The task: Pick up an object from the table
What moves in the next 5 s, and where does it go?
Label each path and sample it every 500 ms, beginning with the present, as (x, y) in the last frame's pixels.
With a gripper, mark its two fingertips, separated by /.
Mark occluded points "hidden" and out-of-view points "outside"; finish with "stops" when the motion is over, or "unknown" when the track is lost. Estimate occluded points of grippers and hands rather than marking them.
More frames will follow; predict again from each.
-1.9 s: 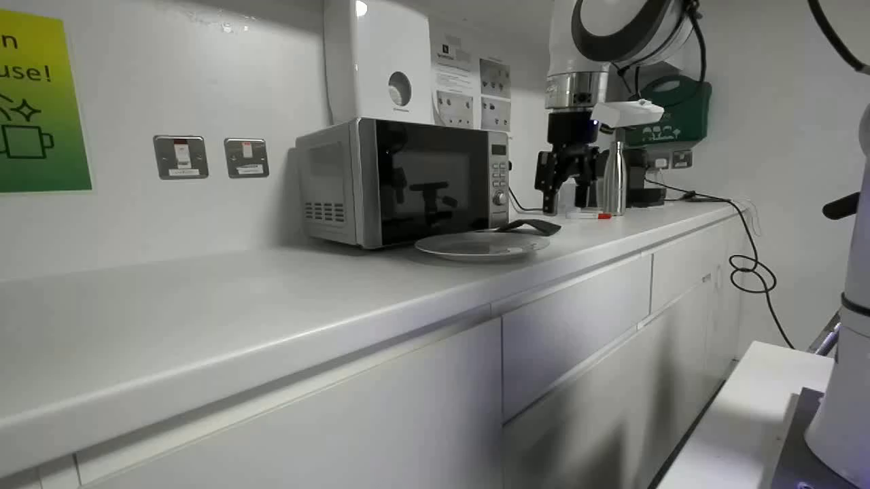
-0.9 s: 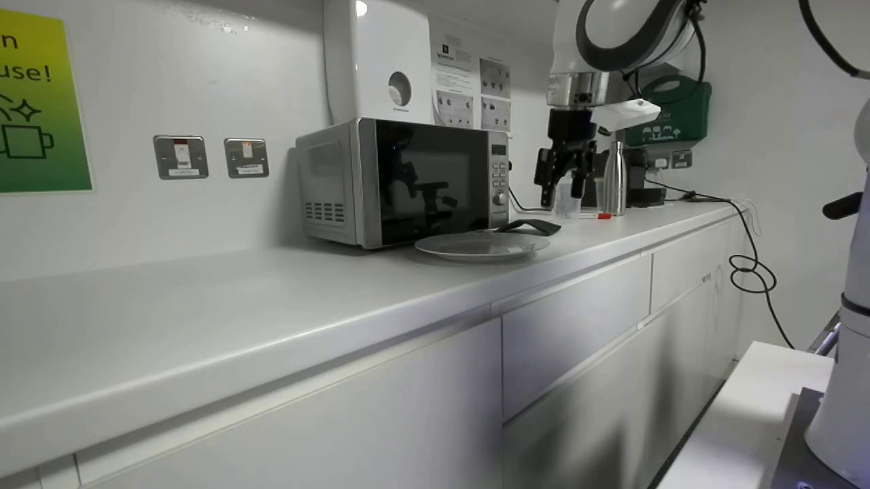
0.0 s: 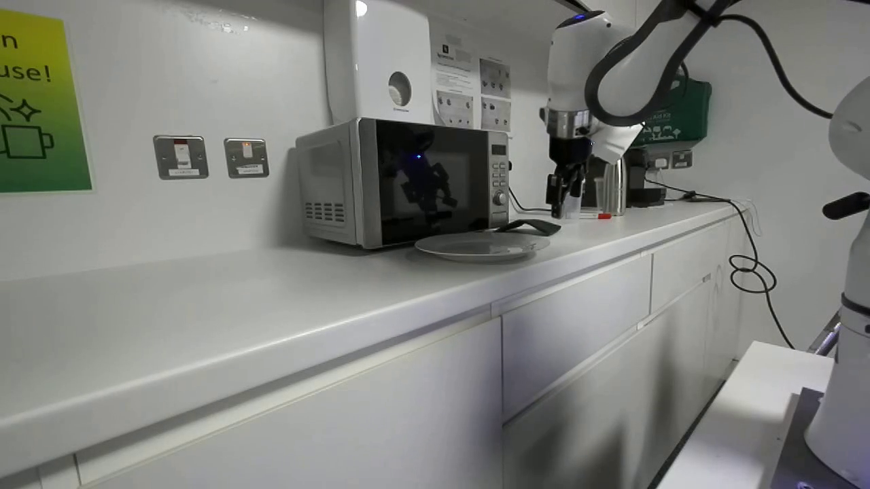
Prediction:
black cloth: (531, 225) (531, 225) (531, 225) (531, 225) (531, 225) (531, 225) (532, 225) (534, 224) (530, 218) (526, 211) (521, 207)
gripper: (573, 196)/(556, 216) (566, 199)/(550, 221) (558, 205)/(542, 228) (552, 208)/(536, 231) (545, 210)/(529, 233) (546, 210)/(530, 232) (547, 214)/(538, 230) (545, 223)/(545, 225) (545, 224)/(545, 225) (537, 209)/(536, 210) (530, 202)/(529, 203)

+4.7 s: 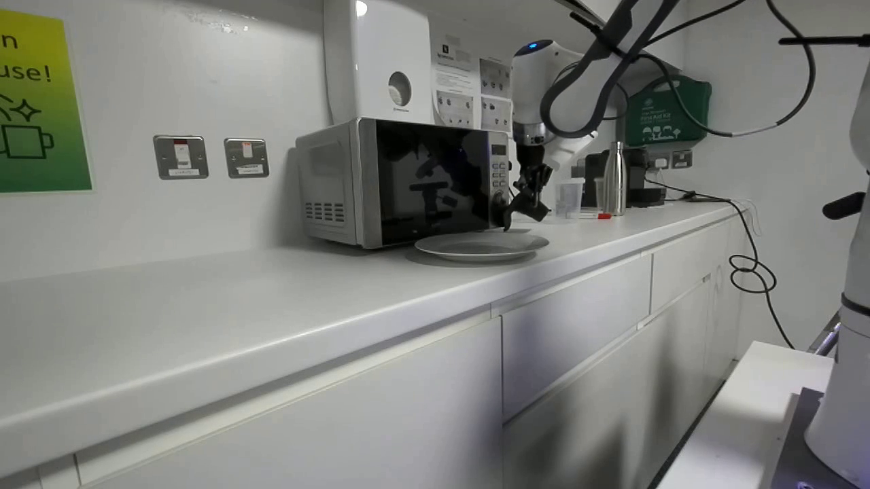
black cloth: (525, 208) (519, 206) (512, 204) (505, 205) (497, 214) (497, 227) (502, 233) (493, 235) (485, 237) (467, 238) (453, 237)
gripper: (534, 204)/(533, 204) (526, 203)/(526, 204) (523, 200)/(522, 201) (518, 199)/(517, 200) (509, 209)/(509, 210) (519, 230)/(518, 230) (529, 241)/(528, 242) (529, 246)/(528, 246) (514, 250)/(513, 250) (493, 252)/(492, 252) (474, 251)/(473, 251)

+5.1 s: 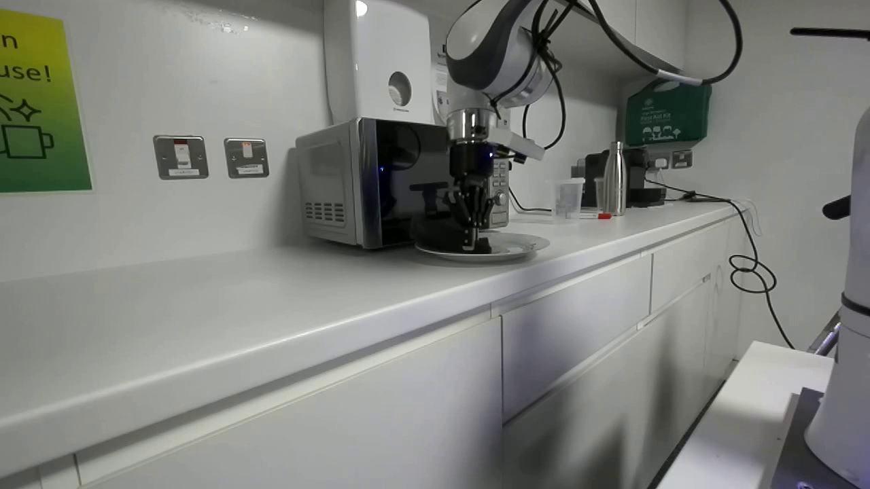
black cloth: (450, 236) (459, 231) (472, 230) (477, 232) (478, 235) (477, 238) (468, 238) (459, 238) (451, 236) (464, 234) (480, 235)
gripper: (471, 250)/(470, 250) (478, 243)/(477, 243) (493, 240)/(492, 240) (503, 243)/(502, 243) (517, 246)/(515, 246) (504, 250)/(503, 251) (496, 251)/(495, 251) (485, 253)/(484, 253) (475, 250)/(474, 250) (486, 243)/(485, 243) (502, 241)/(501, 241)

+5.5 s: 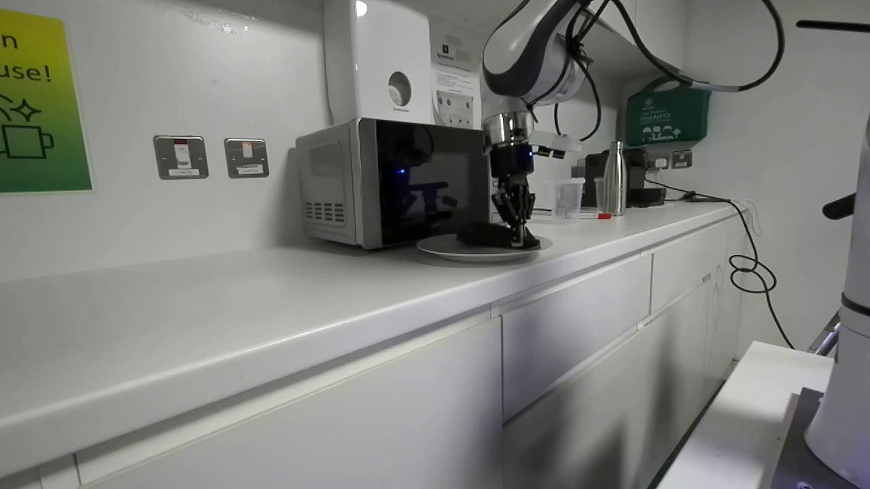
black cloth: (496, 236) (502, 238) (495, 240) (480, 240) (465, 239) (465, 237) (476, 234) (488, 223) (501, 214) (528, 218) (554, 228)
gripper: (520, 245)/(519, 245) (529, 248)/(528, 248) (522, 251)/(522, 251) (508, 254)/(507, 254) (490, 253)/(489, 254) (486, 249)/(485, 250) (498, 244)/(498, 244) (509, 232)/(508, 232) (517, 210)/(516, 211) (543, 213)/(542, 213) (571, 229)/(568, 230)

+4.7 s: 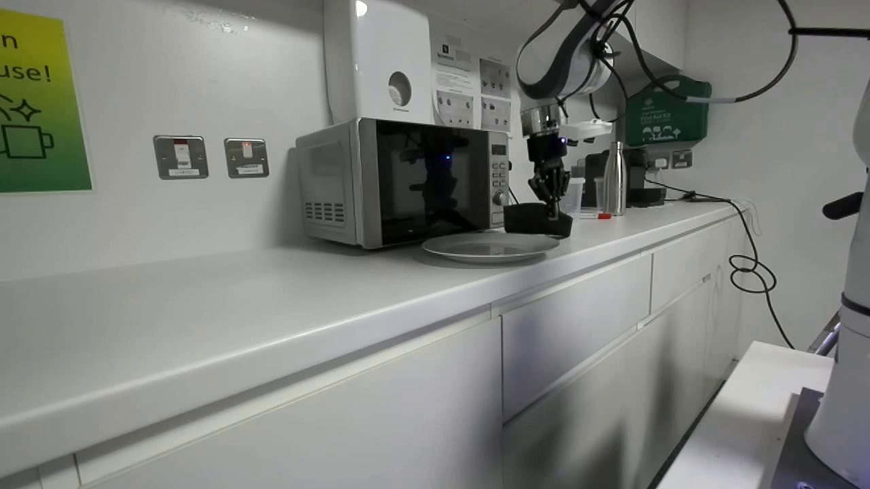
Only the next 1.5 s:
black cloth: (538, 220) (561, 232) stops
gripper: (554, 218)/(554, 219) (574, 229)/(567, 233) (575, 222)/(555, 229) (557, 205)/(530, 207)

